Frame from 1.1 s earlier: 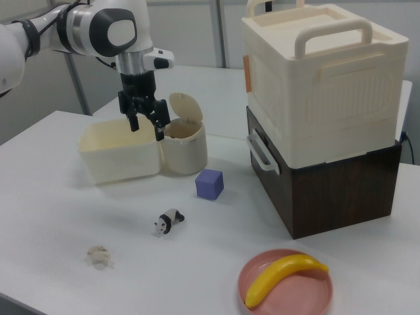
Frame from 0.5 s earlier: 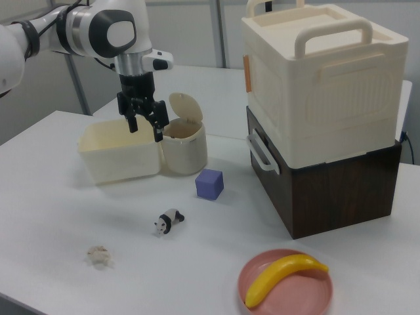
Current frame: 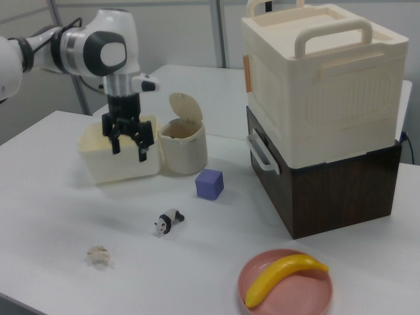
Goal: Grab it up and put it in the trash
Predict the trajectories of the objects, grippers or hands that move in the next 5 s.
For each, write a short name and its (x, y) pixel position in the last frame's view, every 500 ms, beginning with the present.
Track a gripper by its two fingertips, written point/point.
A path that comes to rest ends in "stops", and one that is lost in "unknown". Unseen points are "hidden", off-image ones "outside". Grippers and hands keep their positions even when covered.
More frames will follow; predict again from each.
crumpled white paper: (98, 255) (98, 255) (98, 255) (98, 255) (98, 255) (96, 258) (94, 262) (94, 264) (94, 264) (94, 264) (99, 247)
gripper: (144, 161)/(120, 154) (119, 195)/(93, 190) (107, 227)/(79, 224) (105, 246)/(77, 247) (112, 248)/(84, 250) (111, 252)/(90, 254) (100, 256)/(97, 256) (110, 254)/(90, 255) (111, 255)/(77, 256) (109, 258)/(78, 260) (104, 268)/(83, 269)

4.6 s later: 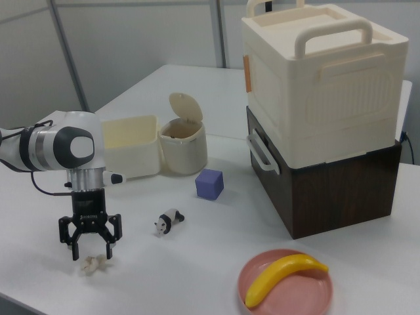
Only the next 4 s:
crumpled white paper: (94, 264) (100, 243) (107, 222) (134, 179) (163, 138) (185, 119) hidden hidden hidden
gripper: (109, 259)/(78, 261) (103, 268)/(85, 269) (106, 245)/(100, 245) (129, 142)/(125, 141) (166, 142)/(162, 141) (187, 121)/(183, 121) (196, 123)/(177, 120) (176, 141)/(157, 137) (156, 148)/(133, 142)

